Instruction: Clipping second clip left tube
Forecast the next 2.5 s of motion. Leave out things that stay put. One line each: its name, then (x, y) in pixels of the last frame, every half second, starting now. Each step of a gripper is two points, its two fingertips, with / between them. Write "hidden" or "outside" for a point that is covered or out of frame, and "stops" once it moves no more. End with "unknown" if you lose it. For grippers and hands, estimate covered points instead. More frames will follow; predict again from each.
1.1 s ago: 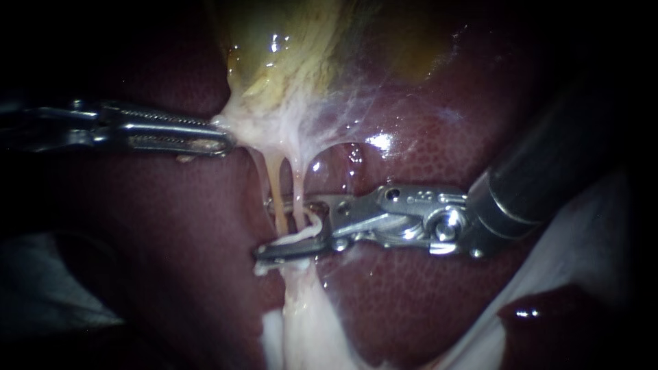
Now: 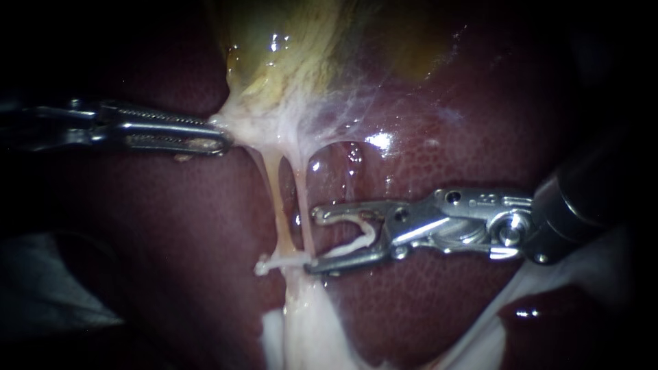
white surgical clip: (325, 242) (307, 247) (305, 243) (293, 249) (276, 261) (270, 267)
right gripper: (313, 214)/(306, 268) (285, 223)/(280, 277) (288, 215)/(279, 268) (271, 227)/(260, 279) (242, 243)/(239, 296) (235, 249)/(231, 304)

